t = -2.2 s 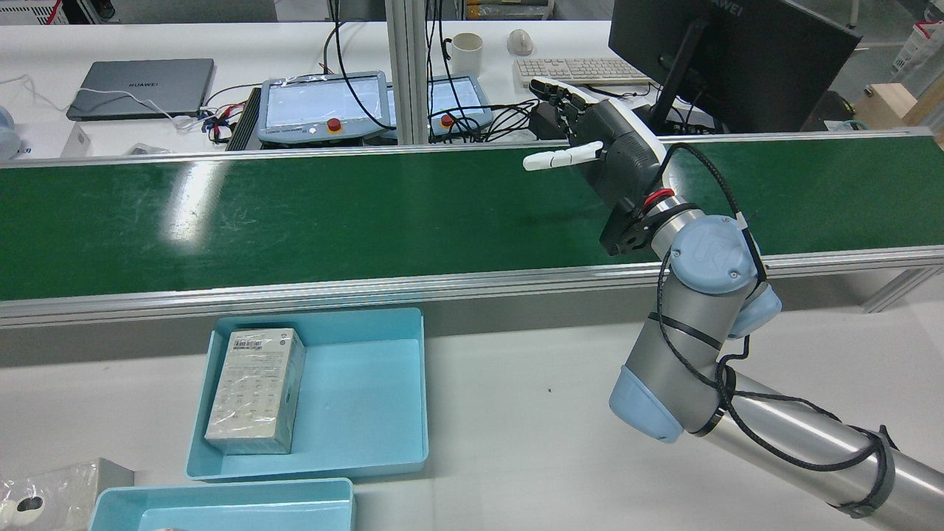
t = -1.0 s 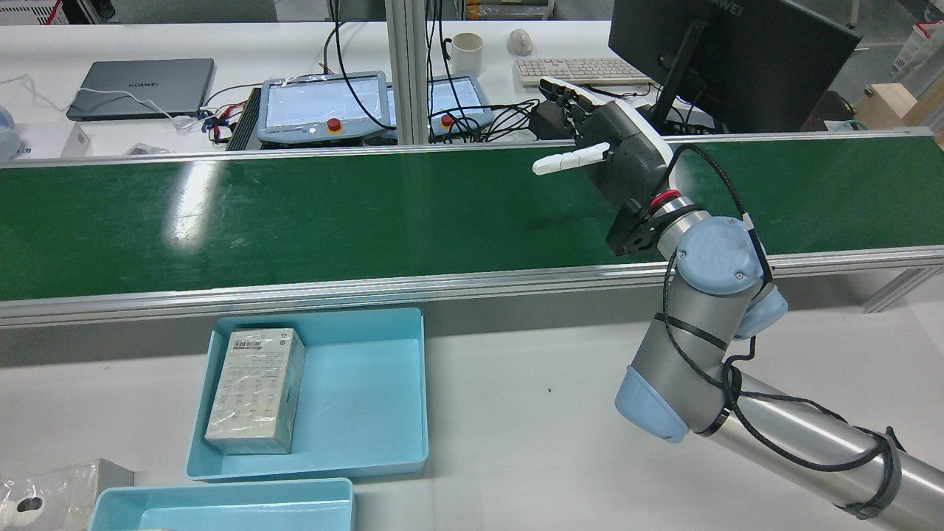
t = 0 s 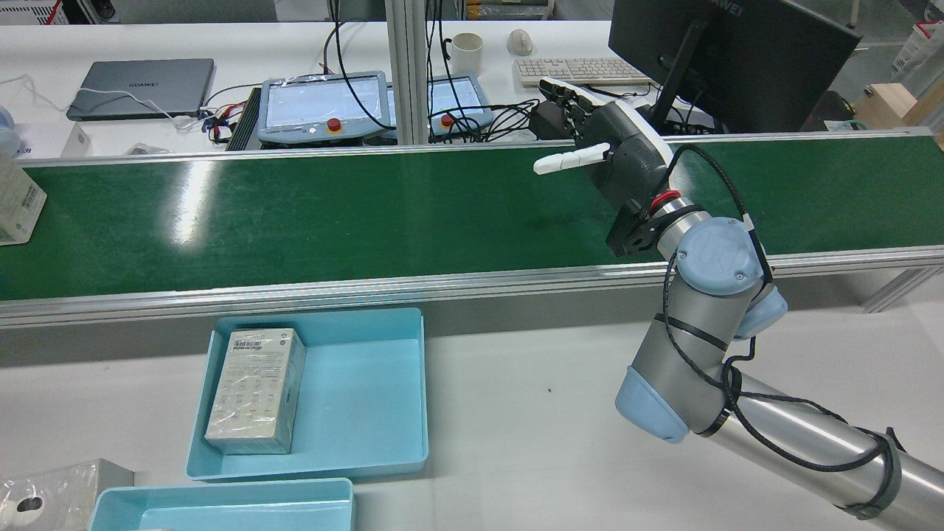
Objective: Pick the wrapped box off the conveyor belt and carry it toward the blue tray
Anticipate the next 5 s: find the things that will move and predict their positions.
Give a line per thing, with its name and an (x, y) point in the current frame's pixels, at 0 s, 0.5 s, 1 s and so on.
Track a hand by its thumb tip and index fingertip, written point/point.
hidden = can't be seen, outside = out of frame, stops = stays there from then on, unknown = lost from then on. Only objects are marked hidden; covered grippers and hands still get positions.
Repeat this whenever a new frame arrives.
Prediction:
plastic-wrapped white box: (9, 193) (24, 181) (47, 174) (79, 173) (119, 171) (159, 169) (198, 167) (237, 166) (276, 164) (316, 163) (353, 161)
blue plastic tray: (221, 513) (186, 515) (177, 515) (177, 515) (177, 515) (177, 515) (177, 515) (178, 514) (212, 515) (250, 506) (283, 504)
wrapped box with printed text: (257, 391) (257, 391) (257, 391) (257, 391) (257, 391) (257, 391) (257, 391) (257, 391) (257, 391) (262, 380) (266, 374)
plastic-wrapped white box: (53, 503) (39, 496) stops
small white package: (167, 530) (109, 525) (103, 524) (101, 524) hidden hidden (13, 509) hidden hidden hidden hidden
five-fingered robot hand: (535, 168)/(541, 81) (535, 167)/(542, 81) (533, 166)/(541, 82) (529, 177)/(532, 92) (527, 178)/(529, 94) (526, 176)/(529, 93) (530, 173)/(532, 89) (531, 170)/(535, 89) (529, 178)/(532, 97) (530, 183)/(533, 102) (538, 173)/(544, 92)

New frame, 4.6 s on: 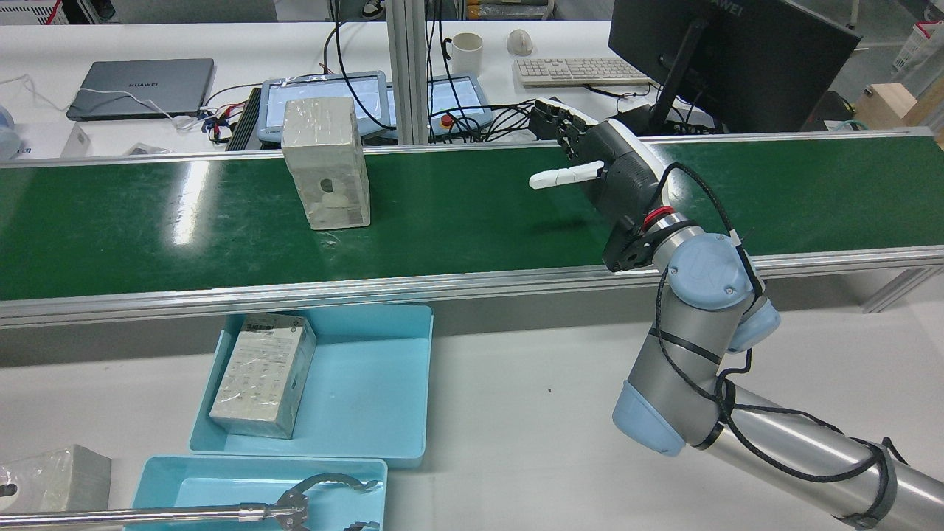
plastic-wrapped white box: (326, 162) (362, 161) (401, 159) (441, 158) (479, 157) (513, 155) (545, 153) (548, 138) (491, 99) (350, 150) (235, 243)
blue plastic tray: (258, 503) (291, 504) (295, 505) (282, 513) stops
long metal reacher tool: (199, 513) (189, 501) (184, 480) (174, 500) hidden hidden hidden hidden hidden hidden hidden
five-fingered robot hand: (531, 183)/(534, 102) (540, 170)/(547, 89) (540, 174)/(546, 93) (537, 179)/(541, 100) (536, 182)/(538, 101) (533, 176)/(541, 102) (536, 170)/(546, 109) (534, 168)/(542, 104) (482, 131)/(488, 67) (351, 186)/(346, 99) (244, 286)/(227, 189)

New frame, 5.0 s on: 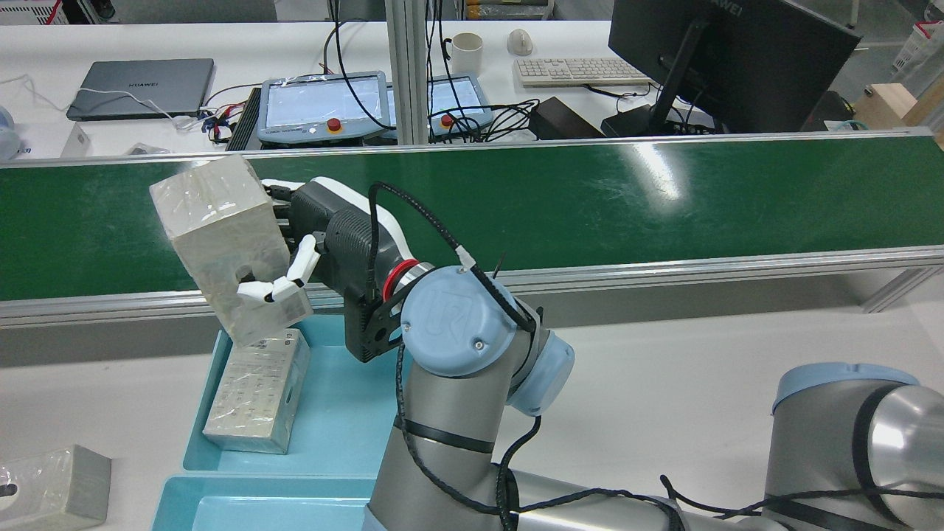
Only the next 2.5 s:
plastic-wrapped white box: (230, 248) (191, 320) (158, 331) (160, 365) (162, 399) (164, 431)
five-fingered robot hand: (239, 291)/(221, 193) (200, 360)/(183, 266) (185, 357)/(158, 276) (236, 314)/(214, 227) (288, 270)/(271, 179) (336, 230)/(323, 134)

